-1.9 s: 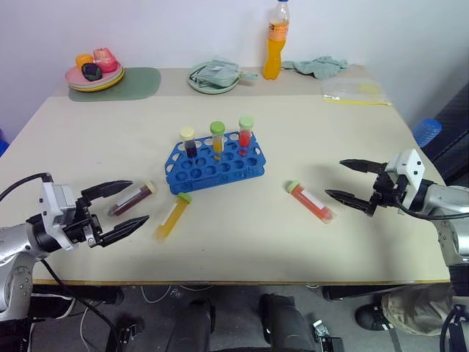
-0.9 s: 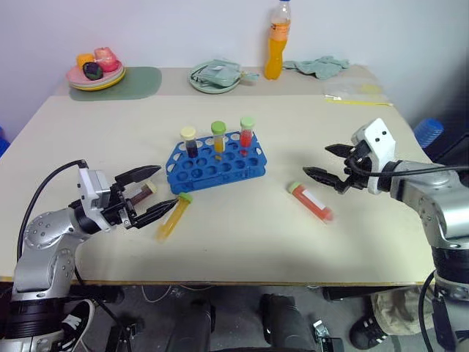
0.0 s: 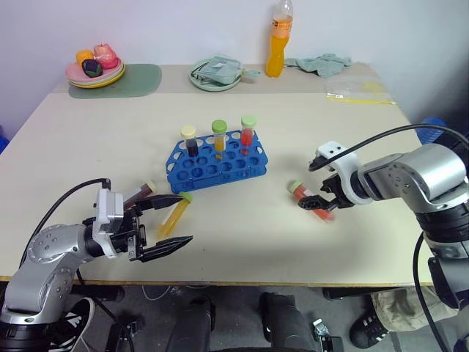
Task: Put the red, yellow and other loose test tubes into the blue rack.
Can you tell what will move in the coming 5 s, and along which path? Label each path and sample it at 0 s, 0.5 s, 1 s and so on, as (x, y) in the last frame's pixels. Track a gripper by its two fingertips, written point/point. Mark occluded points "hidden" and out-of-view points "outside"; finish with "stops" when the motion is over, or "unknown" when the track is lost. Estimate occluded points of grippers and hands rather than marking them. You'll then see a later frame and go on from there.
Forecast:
red test tube with light green cap: (311, 202) (311, 202) (281, 178) (251, 154) (243, 147) (243, 143) (241, 142) (244, 144) (244, 154) stops
left gripper: (184, 197)/(193, 237) (180, 199)/(192, 238) (174, 190)/(188, 228) (169, 181)/(184, 218) (168, 179)/(183, 215) (168, 180)/(182, 215) (168, 178)/(182, 214) (167, 178)/(182, 214) (164, 183)/(181, 217) (138, 192)/(163, 214) (148, 208)/(163, 213)
right gripper: (320, 189)/(298, 203) (319, 197)/(303, 209) (288, 174)/(273, 184) (257, 151)/(242, 160) (250, 145)/(235, 151) (249, 141)/(234, 146) (247, 139)/(233, 145) (250, 142)/(235, 146) (254, 142)/(231, 160) (281, 166)/(271, 201) (259, 175)/(256, 215)

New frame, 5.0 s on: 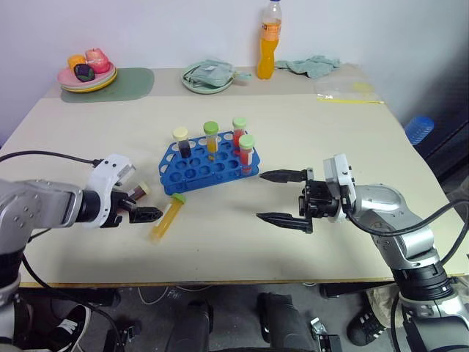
yellow test tube with green cap: (166, 219) (166, 219) (164, 219) (157, 210) (173, 159) (205, 144) (214, 150) (218, 154) (222, 159) stops
left gripper: (148, 208)/(163, 213) (158, 210)/(169, 217) (162, 212)/(171, 218) (154, 204)/(163, 210) (166, 155)/(182, 161) (196, 141)/(211, 145) (206, 148)/(221, 153) (211, 152)/(225, 157) (201, 158)/(219, 169) (134, 183)/(155, 195) (106, 184)/(124, 200)
right gripper: (259, 175)/(256, 215) (252, 181)/(248, 220) (250, 180)/(245, 220) (253, 178)/(247, 218) (264, 172)/(255, 208) (276, 167)/(266, 201) (281, 165)/(270, 199) (283, 164)/(271, 198) (282, 163)/(270, 197) (275, 166)/(266, 201) (271, 169)/(262, 204)

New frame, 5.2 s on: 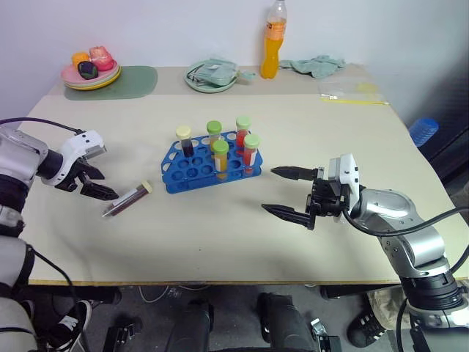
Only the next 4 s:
dark brown test tube with cream cap: (128, 199) (128, 199) (127, 188) (129, 151) (163, 144) (192, 148) (194, 156) (189, 158) (191, 164)
left gripper: (105, 177)/(119, 197) (119, 192)/(131, 207) (125, 184)/(133, 194) (125, 150)/(137, 156) (156, 140)/(174, 146) (185, 145)/(200, 150) (187, 153)/(203, 159) (179, 152)/(197, 160) (150, 147)/(178, 165)
right gripper: (270, 170)/(261, 205) (272, 171)/(262, 206) (272, 170)/(261, 205) (273, 167)/(261, 201) (273, 163)/(261, 197) (274, 161)/(261, 194) (278, 160)/(265, 194) (280, 160)/(266, 194) (292, 167)/(280, 198)

